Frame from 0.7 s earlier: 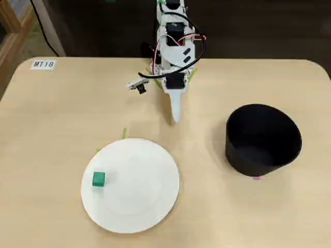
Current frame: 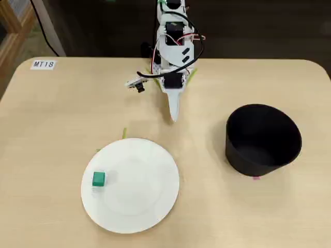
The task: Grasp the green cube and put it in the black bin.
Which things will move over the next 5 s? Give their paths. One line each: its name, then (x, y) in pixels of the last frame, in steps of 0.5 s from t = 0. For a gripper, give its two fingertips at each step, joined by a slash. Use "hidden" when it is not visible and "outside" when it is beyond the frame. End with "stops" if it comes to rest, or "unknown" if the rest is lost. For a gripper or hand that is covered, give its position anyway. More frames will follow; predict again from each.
green cube: (99, 179) (99, 179) (99, 179) (99, 179) (99, 179) (98, 178) (98, 176) (98, 175) (100, 174) (102, 173) (158, 157)
white robot gripper: (174, 121)/(174, 118) (153, 131)/(152, 127) (131, 140)/(131, 136) (115, 148)/(116, 142) (109, 153)/(112, 147) (104, 160)/(110, 153) (100, 166)/(108, 159) (98, 171)/(107, 163) (99, 175)/(106, 165) (100, 179)/(106, 167) (157, 163)/(159, 152)

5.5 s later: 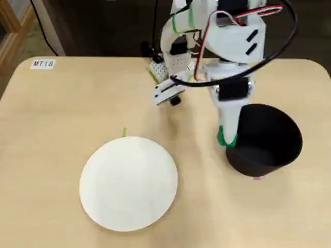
green cube: (227, 136) (255, 121) (267, 126) (254, 147) (246, 146) stops
white robot gripper: (229, 144)/(226, 132) (261, 127)/(253, 117) (281, 127)/(267, 114) (265, 128)/(248, 112) (207, 109)/(204, 102) (175, 99)/(175, 96) (173, 107)/(173, 104) (172, 111)/(172, 108) stops

